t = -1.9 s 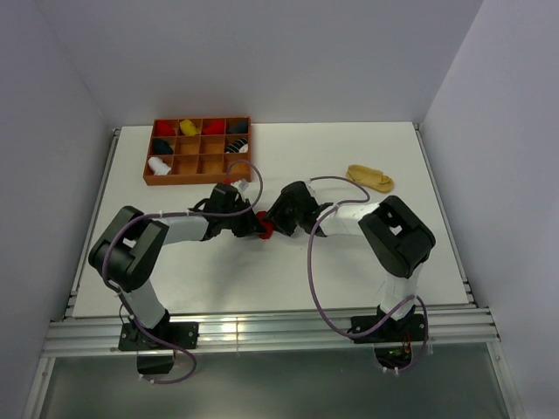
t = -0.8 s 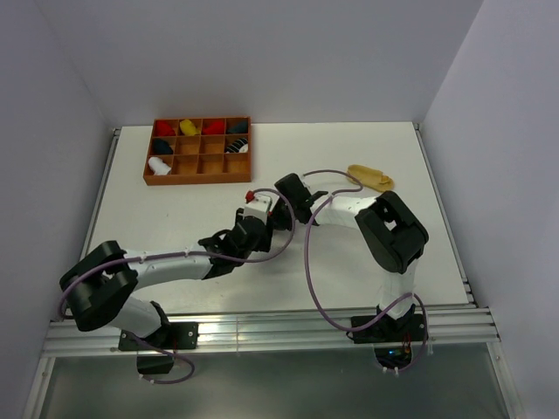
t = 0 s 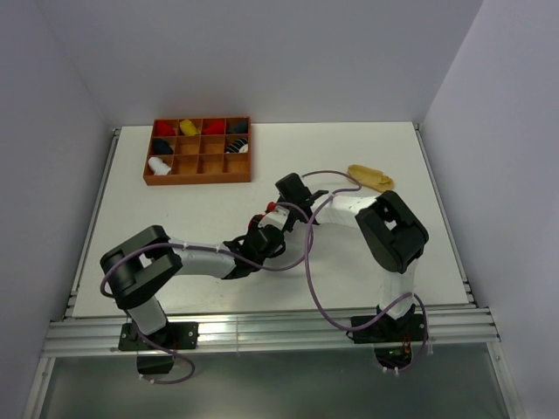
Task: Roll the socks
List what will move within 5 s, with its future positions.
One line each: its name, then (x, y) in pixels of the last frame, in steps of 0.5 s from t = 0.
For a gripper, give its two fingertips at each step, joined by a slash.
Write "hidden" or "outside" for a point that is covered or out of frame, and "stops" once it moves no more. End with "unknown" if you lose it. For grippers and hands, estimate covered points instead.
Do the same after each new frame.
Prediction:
robot's left gripper: (259, 232)/(271, 238) (266, 233)/(266, 233) (262, 229)/(262, 229) (262, 233)/(263, 233) (263, 233)/(263, 233) (246, 238)/(262, 237) (256, 226)/(275, 233) (257, 228)/(274, 236) (265, 229)/(268, 230) (259, 229)/(264, 230) (255, 228)/(260, 229)
robot's right gripper: (265, 227)/(267, 228) (264, 223)/(275, 231) (269, 217)/(282, 228) (267, 216)/(278, 226) (270, 220)/(271, 220) (271, 221)/(272, 221) (270, 222)/(272, 223) (268, 225)/(270, 226) (269, 224)/(271, 225) (268, 217)/(278, 224) (262, 212)/(274, 223)

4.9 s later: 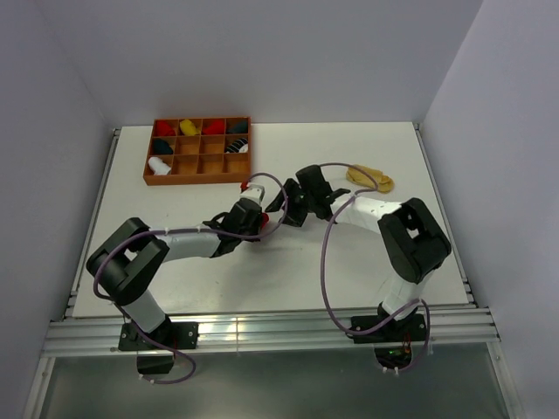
red sock: (260, 226) (260, 227) (258, 229) (256, 232) hidden hidden hidden hidden hidden hidden (256, 237)
robot's left gripper: (255, 228)/(260, 229) (256, 229)/(261, 230) (256, 230)/(260, 231) (245, 232)/(256, 233) (253, 229)/(266, 234) (254, 232)/(266, 237) (249, 232)/(264, 238) (248, 231)/(262, 235) (253, 232)/(262, 235) (250, 233)/(263, 235) (242, 232)/(261, 237)
robot's right gripper: (266, 210)/(279, 220) (258, 217)/(270, 228) (257, 222)/(260, 224) (256, 226)/(258, 227) (258, 227)/(260, 228) stops

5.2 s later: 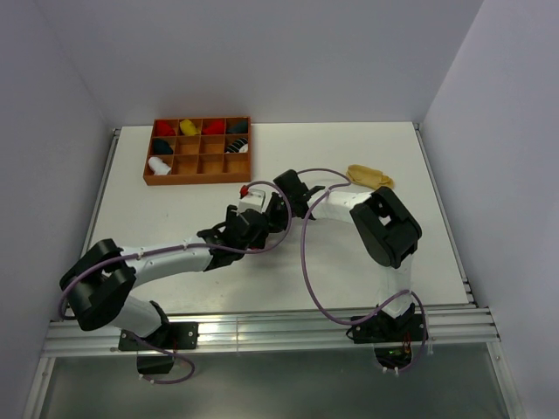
red sock: (256, 237) hidden hidden (251, 217) (235, 203) hidden hidden (186, 164) stops
robot's left gripper: (241, 226)/(261, 231) (245, 236)/(262, 240) (255, 239)/(260, 240) (249, 232)/(254, 233) (221, 196)/(226, 195) (188, 164)/(192, 162) (189, 170)/(192, 167) (189, 171)/(192, 168) (184, 171)/(193, 163) (176, 171)/(187, 161) (174, 155)/(183, 148)
robot's right gripper: (258, 229)/(261, 231) (258, 229)/(261, 231) (259, 229)/(261, 230) (259, 214)/(271, 222) (299, 181)/(313, 191) (310, 201)/(323, 211) (309, 206)/(321, 215) stops

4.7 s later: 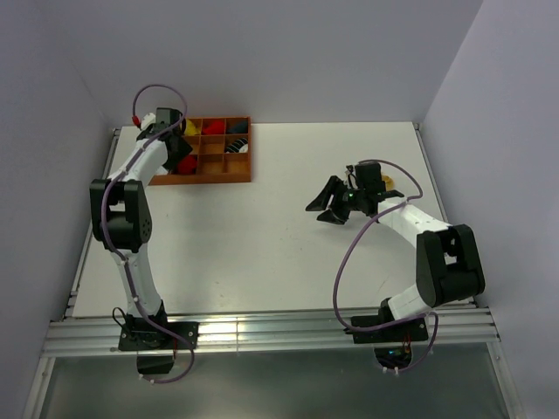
mustard yellow sock: (370, 178) (370, 178) (370, 178) (370, 178) (370, 178) (362, 182) (331, 200) (297, 220) (297, 220) (292, 221) hidden
robot's left gripper: (173, 165)/(185, 155) (180, 156)/(187, 151) (191, 167)/(193, 166) (174, 139)/(192, 129) (152, 170)/(178, 158) (161, 198)/(188, 189) (169, 200)/(197, 193) (195, 203)/(220, 199) (253, 206)/(276, 204) (242, 192)/(268, 189) (167, 180)/(198, 169)
robot's right gripper: (307, 208)/(318, 217) (310, 207)/(320, 216) (311, 210)/(320, 218) (333, 178)/(344, 186) (380, 163)/(391, 172) (374, 181)/(383, 188) (329, 211)/(338, 216) (295, 204)/(305, 208) (324, 211)/(326, 212) (311, 227)/(313, 228) (275, 253)/(278, 254)

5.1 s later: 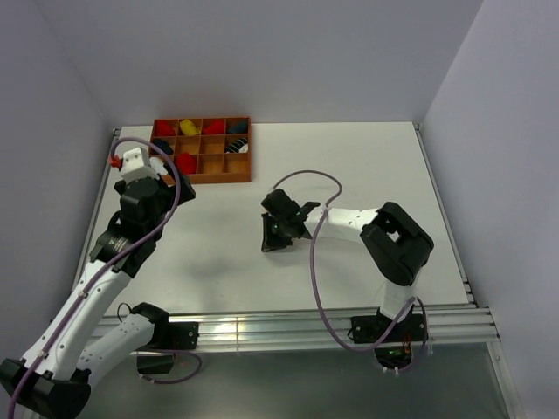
mustard yellow sock: hidden (282, 222) (282, 222) (292, 227) (294, 229) (294, 229) (294, 229) (294, 228) hidden (269, 240) (272, 237)
robot's left gripper: (155, 189)/(186, 177) (144, 196)/(175, 183) (143, 196)/(175, 183) (145, 196)/(176, 184) (146, 196)/(177, 184) (146, 196)/(177, 184) (147, 197)/(178, 184) (147, 197)/(178, 184) (148, 197)/(178, 184) (166, 201)/(195, 191) (208, 234)/(231, 225)
robot's right gripper: (264, 249)/(266, 249) (275, 231)/(277, 230) (280, 203)/(282, 202) (300, 212)/(302, 212) (284, 214)/(297, 211) (282, 248)/(292, 239) (286, 252)/(294, 244) (283, 252)/(289, 244) (276, 247)/(276, 247) (255, 254)/(255, 254) (259, 249)/(259, 249)

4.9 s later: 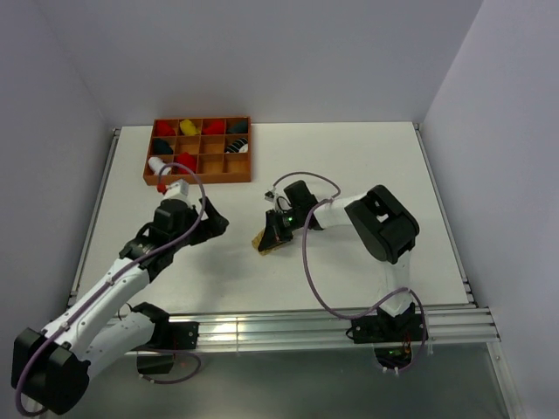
robot's left gripper: (202, 230)/(227, 221) (227, 254)/(243, 248) (241, 250)/(251, 247) (247, 242)/(254, 239) (254, 237)/(256, 237) (255, 237)/(256, 237) (252, 238)/(252, 238) (234, 246)/(247, 240) (232, 252)/(248, 245) (241, 252)/(251, 245) (244, 246)/(250, 240)

